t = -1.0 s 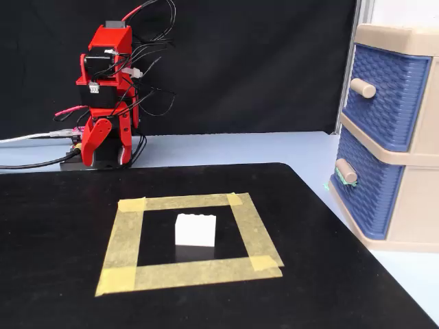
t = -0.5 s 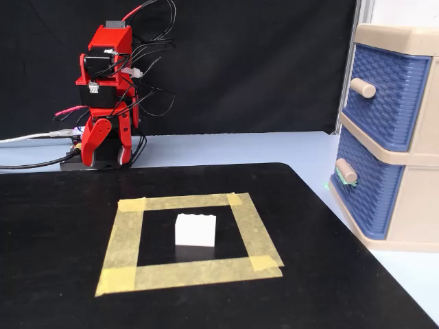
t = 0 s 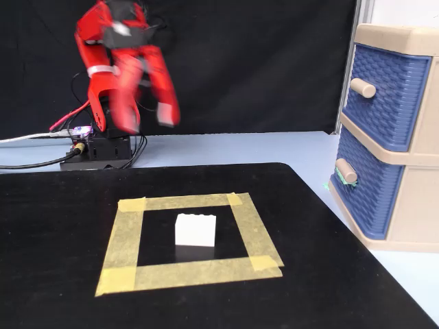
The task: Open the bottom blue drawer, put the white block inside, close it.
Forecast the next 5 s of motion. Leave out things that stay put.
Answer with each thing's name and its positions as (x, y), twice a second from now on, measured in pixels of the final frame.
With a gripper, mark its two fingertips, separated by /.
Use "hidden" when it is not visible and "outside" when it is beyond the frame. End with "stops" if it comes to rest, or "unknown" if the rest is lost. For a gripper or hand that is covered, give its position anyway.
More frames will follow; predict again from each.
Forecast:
white block: (195, 230) (195, 230) (195, 230) (195, 230) (195, 230) (195, 230) (195, 230) (195, 230) (195, 230) (195, 232) (226, 220)
blue drawer with green-marked handle: (405, 180) (405, 180) (405, 180) (387, 179) (349, 177) (340, 176) stops
red robot gripper: (132, 132)/(169, 125) (295, 183)/(305, 147) (336, 198)/(345, 161) (323, 187)/(330, 162) (276, 184)/(284, 161) (206, 123)/(235, 103) (182, 143)/(207, 132) (181, 192)/(200, 181) (187, 224)/(203, 209) (188, 244)/(204, 227) (213, 228)/(232, 210)

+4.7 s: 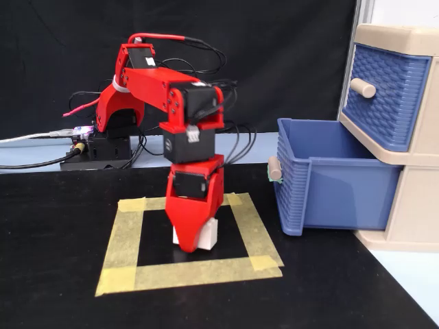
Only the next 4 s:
white block: (195, 232) (246, 212) (296, 192) (346, 172) hidden hidden hidden hidden hidden
blue drawer with green-marked handle: (340, 176) (340, 176) (340, 176) (340, 176) (362, 177) (387, 179) (405, 180) stops
red robot gripper: (188, 252)/(204, 234) (229, 212)/(251, 194) (270, 172)/(297, 153) (311, 132)/(344, 112) (289, 157)/(326, 144) (274, 158)/(314, 149) (198, 138)/(239, 132) (90, 147)/(127, 147) (91, 159)/(126, 160)

